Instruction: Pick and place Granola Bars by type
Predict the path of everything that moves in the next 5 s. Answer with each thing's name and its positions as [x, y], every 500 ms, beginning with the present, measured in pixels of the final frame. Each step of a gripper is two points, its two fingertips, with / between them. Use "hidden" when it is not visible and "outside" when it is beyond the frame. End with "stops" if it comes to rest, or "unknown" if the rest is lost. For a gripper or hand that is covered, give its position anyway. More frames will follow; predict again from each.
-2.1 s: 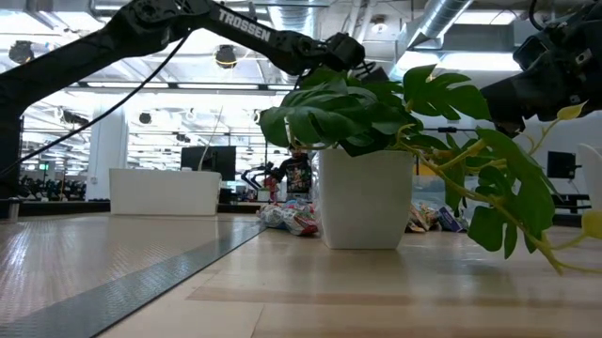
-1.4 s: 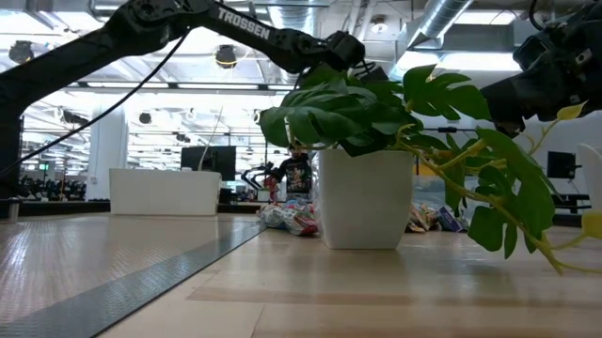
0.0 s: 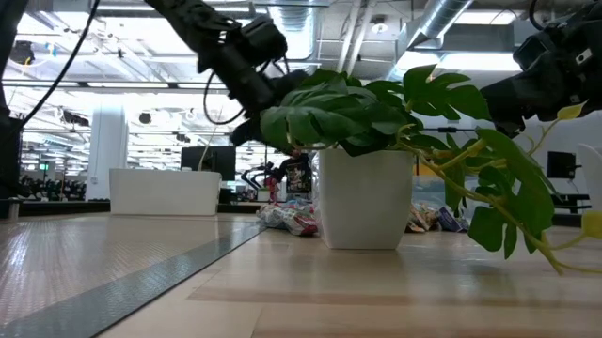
robot's left gripper: [293, 154]/[304, 146] [263, 171]/[275, 162] [257, 143]/[258, 137] [257, 126]/[240, 131] [286, 157]/[268, 165] [241, 158]/[222, 163] [185, 135]/[175, 130] [174, 116]/[165, 108] [160, 86]/[147, 76] [141, 65]/[121, 51] [139, 65]/[119, 50]

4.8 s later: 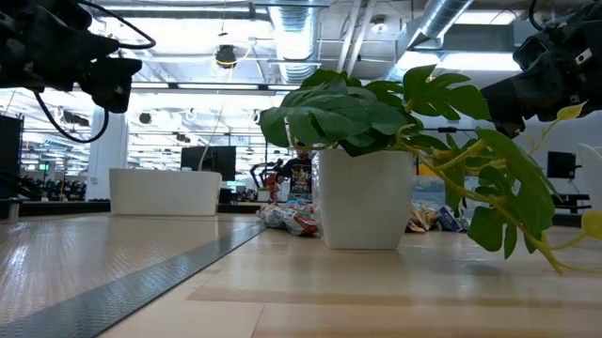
robot's right gripper: [480, 93]/[468, 106] [480, 93]/[468, 106] [480, 93]/[468, 107] [477, 94]/[479, 120] [464, 143]/[477, 154] [432, 187]/[452, 193] [444, 197]/[467, 201] [428, 222]/[449, 225] [423, 206]/[424, 207] [377, 122]/[379, 124] [370, 99]/[372, 100]

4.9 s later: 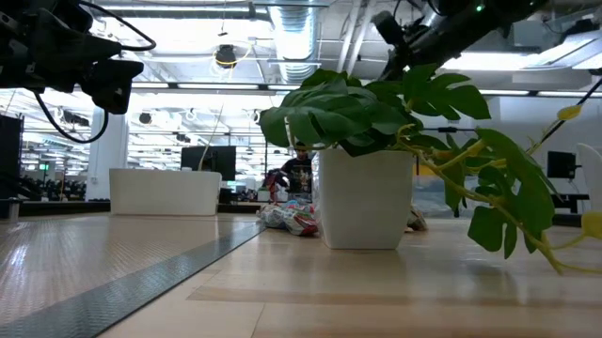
robot's right gripper: [368, 93]/[370, 95] [404, 130]/[405, 130] [420, 142]/[422, 143] [417, 149]/[430, 153] [379, 119]/[392, 134] [394, 119]/[408, 138] [396, 157]/[412, 168] [405, 202]/[421, 207] [389, 216]/[403, 222] [391, 215]/[391, 216] [361, 146]/[362, 147]

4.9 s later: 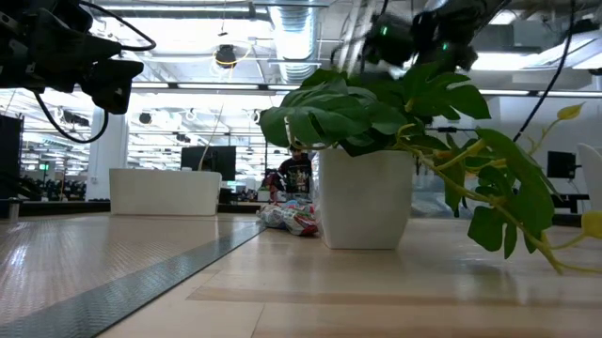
light blue and brown granola bar: hidden hidden [307, 44] [266, 25] [251, 20] [252, 28] [252, 40] [230, 99] [193, 141] [173, 159] hidden
robot's left gripper: [141, 68]/[121, 52] [156, 31]/[148, 7] [166, 58]/[163, 36] [218, 40]/[218, 16] [255, 28]/[255, 4] [266, 26]/[266, 14] [263, 44]/[264, 39] [247, 94]/[248, 92] [198, 129]/[200, 128] [165, 150]/[171, 150] [190, 143]/[203, 139]
robot's right gripper: [371, 169]/[372, 170] [335, 67]/[335, 69] [315, 42]/[316, 43] [257, 16]/[258, 17] [249, 10]/[249, 10] [250, 11]/[250, 11] [251, 20]/[251, 23] [263, 51]/[273, 73] [275, 73]/[289, 94] [281, 82]/[295, 101] [297, 97]/[315, 116]

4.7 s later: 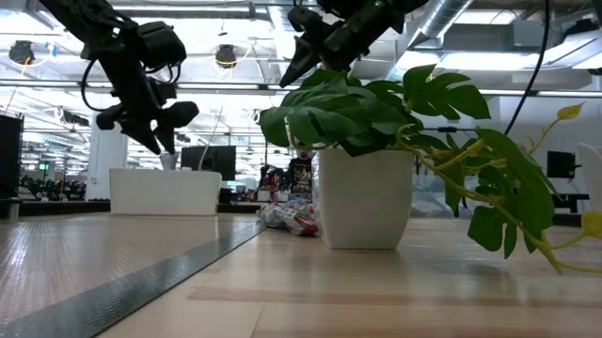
robot's left gripper: [160, 152]/[171, 152] [229, 110]/[237, 100] outside outside outside [254, 3]/outside [260, 39]/[258, 15] [259, 56]/[261, 35] [266, 43]/[265, 21] [273, 38]/[272, 23] [273, 34]/[272, 29]
robot's right gripper: [281, 82]/[295, 101] [329, 117]/[349, 132] [348, 168]/[370, 174] [359, 215]/[381, 214] [354, 221]/[368, 221] [347, 189]/[351, 189] [296, 85]/[300, 89] [265, 33]/[267, 39] [261, 23]/[263, 29] [260, 21]/[263, 28] [261, 22]/[265, 34]

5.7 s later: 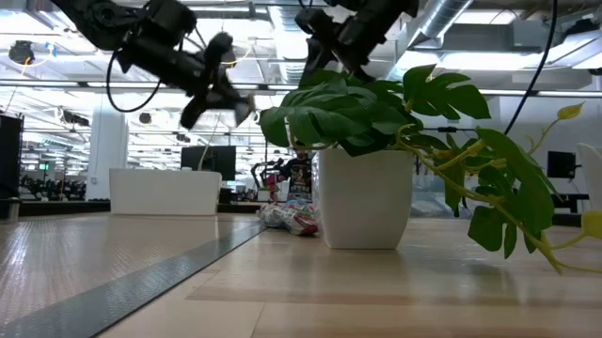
light blue and brown granola bar: [243, 109] [192, 141] [179, 149] [175, 156] hidden hidden hidden hidden hidden hidden hidden
robot's left gripper: [249, 107]/[250, 105] [188, 137]/[190, 137] [180, 144]/[183, 143] [170, 150]/[180, 149] [232, 100]/[237, 86] [255, 12]/outside outside outside outside [262, 28]/[261, 6] [258, 55]/[262, 36]
robot's right gripper: [300, 85]/[319, 105] [301, 87]/[321, 106] [301, 87]/[320, 106] [300, 86]/[320, 105] [311, 89]/[330, 109] [327, 116]/[350, 133] [324, 193]/[350, 205] [322, 216]/[341, 223] [319, 204]/[321, 205] [290, 118]/[292, 120] [276, 51]/[278, 53]

